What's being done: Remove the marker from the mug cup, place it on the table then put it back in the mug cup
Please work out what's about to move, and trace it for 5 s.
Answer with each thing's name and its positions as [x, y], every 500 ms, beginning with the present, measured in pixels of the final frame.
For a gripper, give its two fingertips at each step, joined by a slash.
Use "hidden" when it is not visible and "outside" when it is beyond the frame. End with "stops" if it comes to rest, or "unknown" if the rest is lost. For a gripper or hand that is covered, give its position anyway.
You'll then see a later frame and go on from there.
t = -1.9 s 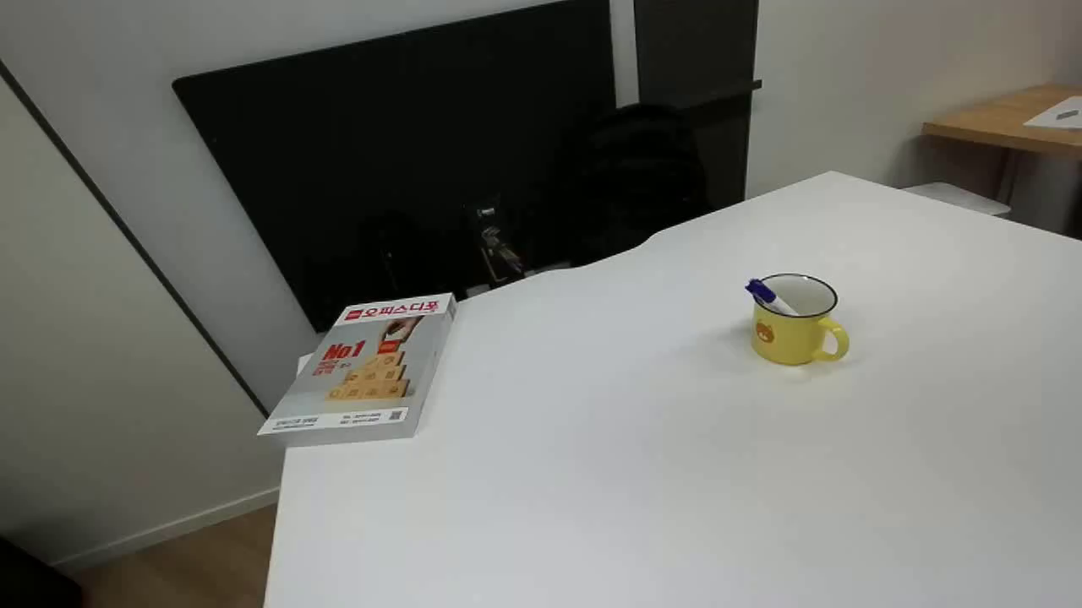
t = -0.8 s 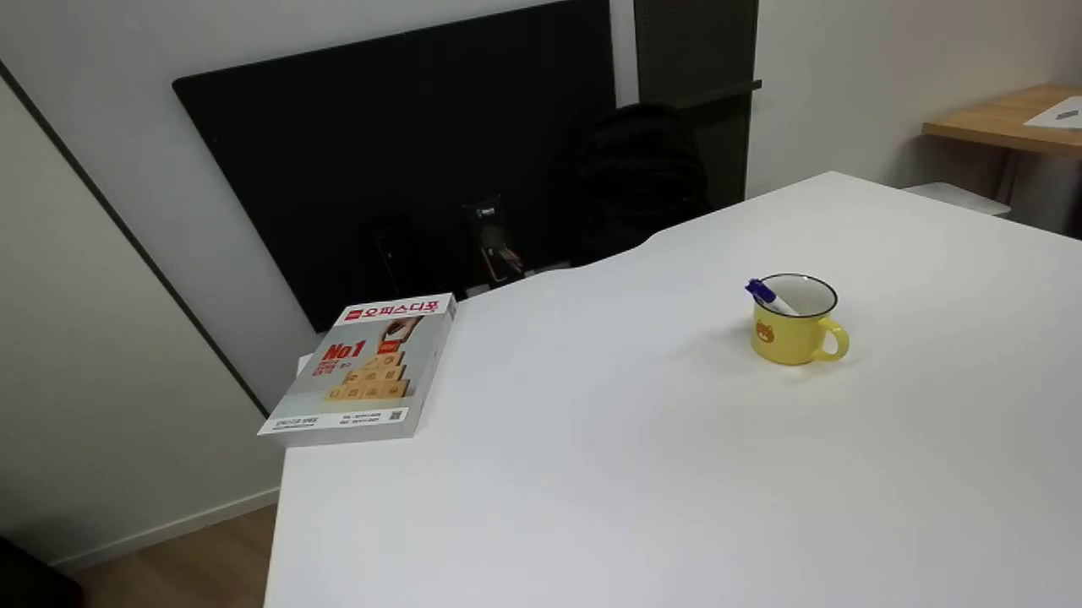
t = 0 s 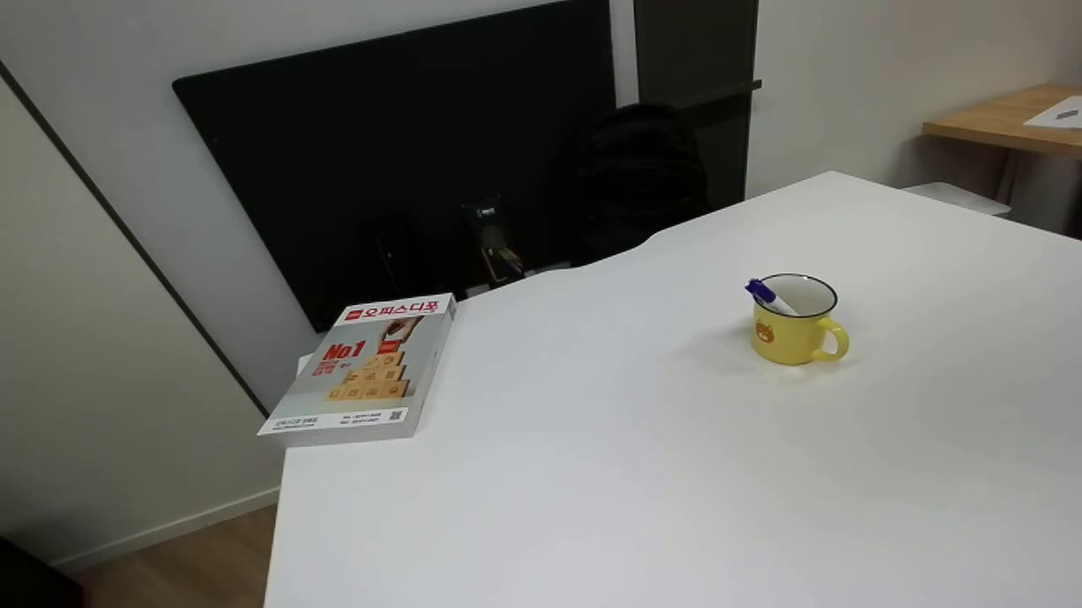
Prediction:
gripper: outside outside outside outside outside [1020, 146]/[1020, 177] [930, 154]/[953, 188] [847, 175]/[875, 212] [818, 197]/[844, 234] [786, 228]/[811, 267] [767, 253]/[792, 294]

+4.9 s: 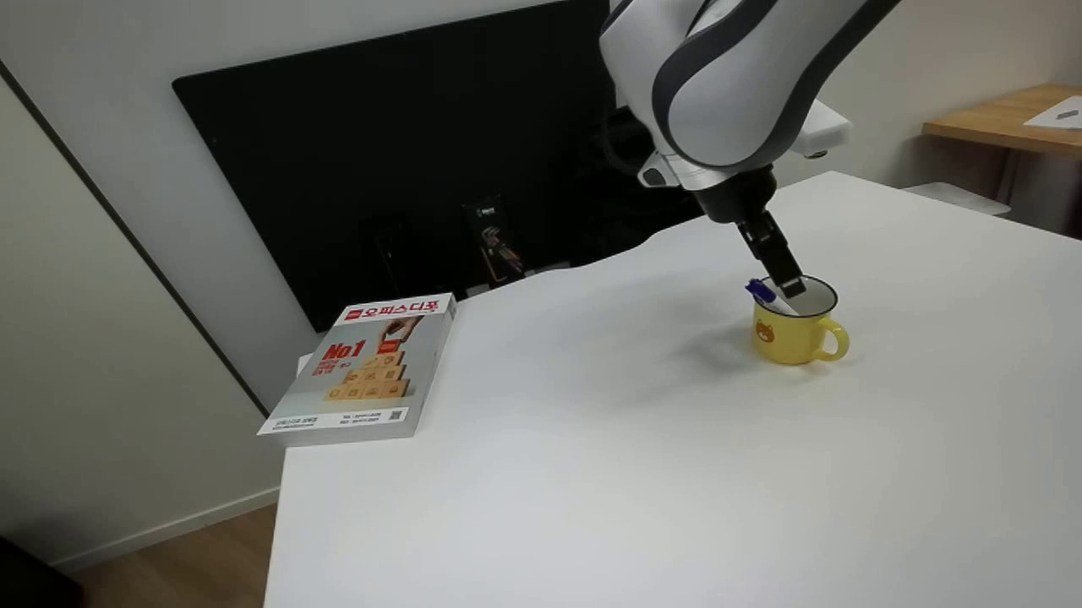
white marker with blue cap: [783, 309] [783, 309] [783, 309] [783, 309] [784, 309] [787, 306] [787, 261] [818, 181] [909, 149] [998, 229] [1035, 297]
gripper: [768, 251]/[793, 291] [766, 265]/[791, 306] [760, 269]/[784, 310] [754, 273]/[777, 314] [759, 284]/[774, 312] [764, 289]/[769, 297] [754, 243]/[757, 251] [784, 141]/[784, 146] [904, 101]/[900, 105] [999, 190]/[991, 193] [1034, 255]/[1024, 258]

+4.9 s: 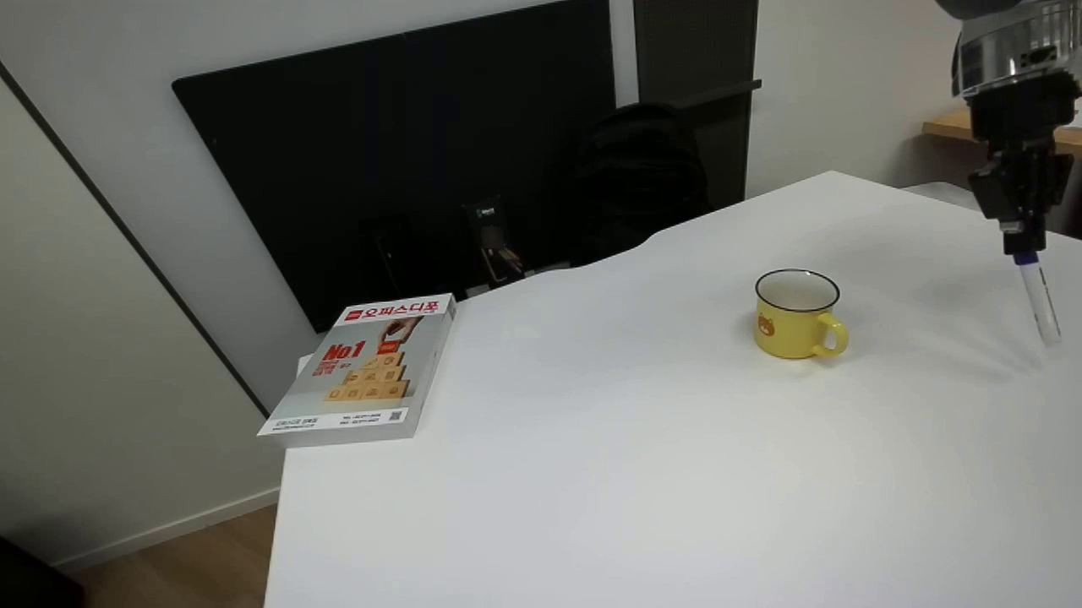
white marker with blue cap: [1038, 294] [1016, 316] [995, 337] [977, 355] [977, 355] [977, 355] [977, 355] [977, 355] [977, 354] [979, 351] [988, 344]
gripper: [1031, 249]/[1021, 252] [1039, 268]/[1020, 274] [1026, 232]/[981, 251] [994, 210]/[937, 239] [993, 231]/[935, 261] [999, 240]/[941, 271] [1002, 267]/[948, 298] [993, 298]/[939, 325] [975, 318]/[935, 336] [957, 320]/[945, 325] [961, 315]/[960, 315]

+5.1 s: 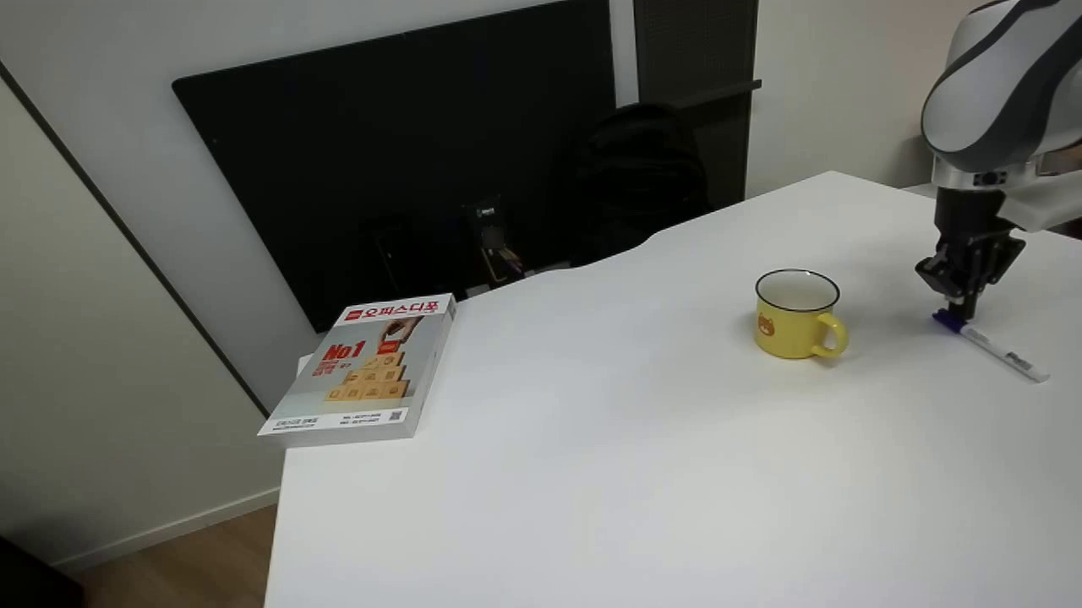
white marker with blue cap: [987, 346] [986, 348] [986, 348] [1001, 343] [998, 327] [933, 285] [875, 241] [821, 231] [798, 242] [785, 237] [778, 251]
gripper: [962, 315]/[962, 316] [973, 311]/[947, 322] [984, 316]/[942, 334] [975, 318]/[961, 324] [964, 306]/[952, 312] [894, 266]/[883, 272] [839, 224]/[829, 232] [789, 205]/[780, 212] [770, 223]/[761, 230] [751, 209]/[742, 216] [746, 227]/[736, 234]

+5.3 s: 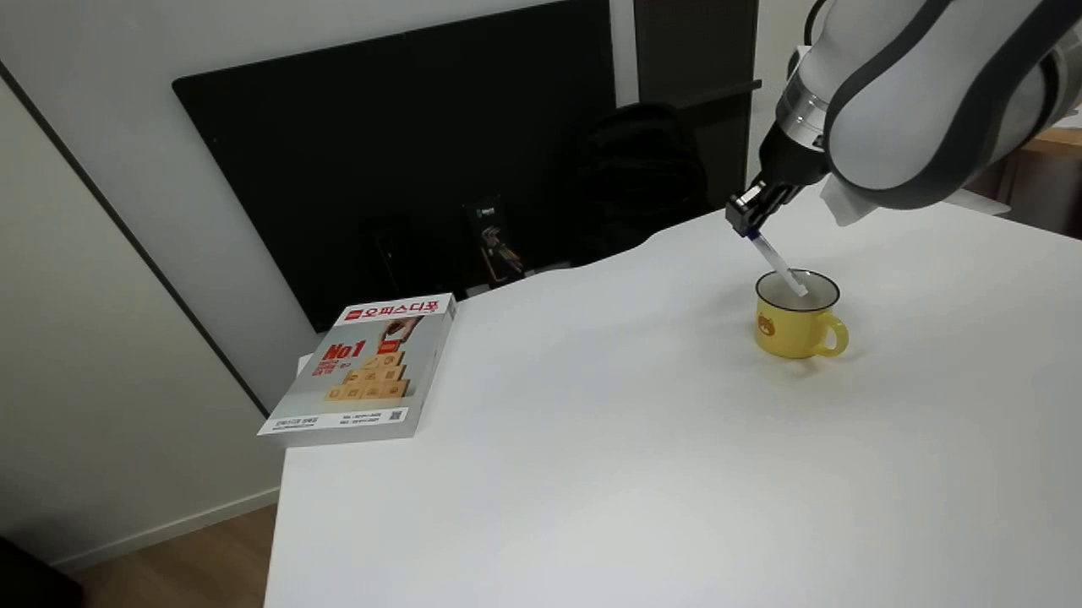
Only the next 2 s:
white marker with blue cap: [774, 258] [791, 280] [793, 298] stops
gripper: [750, 226]/[740, 232] [765, 247]/[755, 253] [793, 260]/[768, 277] [800, 233]/[755, 266] [849, 220]/[795, 255]

